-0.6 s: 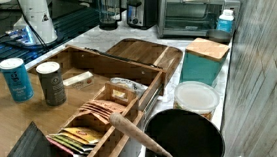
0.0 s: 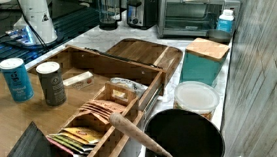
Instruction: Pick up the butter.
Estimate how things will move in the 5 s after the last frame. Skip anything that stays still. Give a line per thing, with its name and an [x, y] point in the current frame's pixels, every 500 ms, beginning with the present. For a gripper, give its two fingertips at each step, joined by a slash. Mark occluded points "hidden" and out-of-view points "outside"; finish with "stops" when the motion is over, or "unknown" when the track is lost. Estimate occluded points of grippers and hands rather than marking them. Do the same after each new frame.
black robot gripper: outside outside outside outside [91, 38]/[108, 48] [85, 47]/[101, 57] [74, 61]/[88, 73] [66, 74]/[79, 86] [68, 78]/[80, 89] [70, 81]/[80, 90] [72, 83]/[79, 90]

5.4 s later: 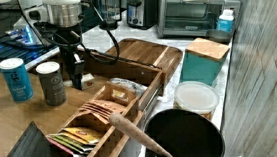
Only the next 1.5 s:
stick of butter: [75, 84] [72, 69] [69, 54] [66, 39]
black robot gripper: [74, 85]/[78, 90] [72, 70]/[76, 75] [70, 56]/[74, 61] [68, 41]/[72, 46]

